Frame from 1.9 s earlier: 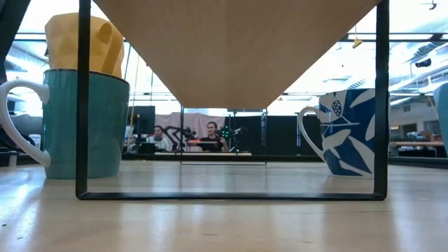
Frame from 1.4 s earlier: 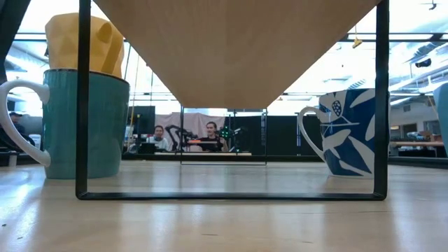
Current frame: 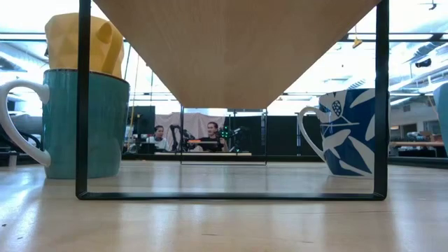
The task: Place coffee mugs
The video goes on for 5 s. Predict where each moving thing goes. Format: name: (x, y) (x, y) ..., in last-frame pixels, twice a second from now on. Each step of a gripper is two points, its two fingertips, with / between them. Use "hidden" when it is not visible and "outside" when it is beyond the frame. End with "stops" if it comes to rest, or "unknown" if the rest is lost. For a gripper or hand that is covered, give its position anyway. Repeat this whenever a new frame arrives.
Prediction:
blue and white leaf-patterned mug: (349, 132) (349, 132) (349, 132) (349, 132) (349, 132) (349, 132) (349, 132) (349, 132) (351, 133) (369, 113) (386, 92)
right gripper: outside outside outside (351, 33)/(344, 31) (349, 74)/(344, 71) (354, 97)/(344, 98) (359, 111)/(351, 110) (360, 115)/(354, 114) (365, 121)/(361, 119) (385, 98)/(380, 96) (406, 74)/(400, 73)

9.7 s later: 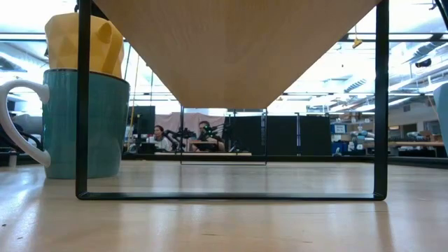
yellow faceted mug: (85, 50) (85, 50) (85, 50) (85, 50) (85, 50) (85, 50) (85, 50) (85, 50) (84, 48) (89, 39) (110, 16)
teal mug with white handle: (76, 123) (76, 123) (76, 123) (76, 123) (76, 123) (76, 123) (76, 123) (76, 123) (77, 122) (81, 122) (89, 122)
left gripper: (108, 28)/(92, 29) (108, 28)/(92, 29) (108, 28)/(92, 29) (108, 28)/(92, 29) (107, 29)/(91, 31) (100, 37)/(84, 36) (92, 44)/(79, 43) (90, 49)/(81, 48) (87, 46)/(83, 45) (91, 35)/(86, 34) (109, 10)/(104, 8)

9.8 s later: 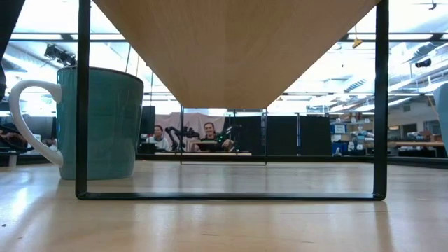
left gripper: outside outside outside outside (85, 56)/(80, 56) (89, 59)/(82, 57) (94, 59)/(85, 57) stops
right gripper: outside outside outside outside outside outside outside (447, 90)/(446, 85) (447, 108)/(446, 104) outside outside

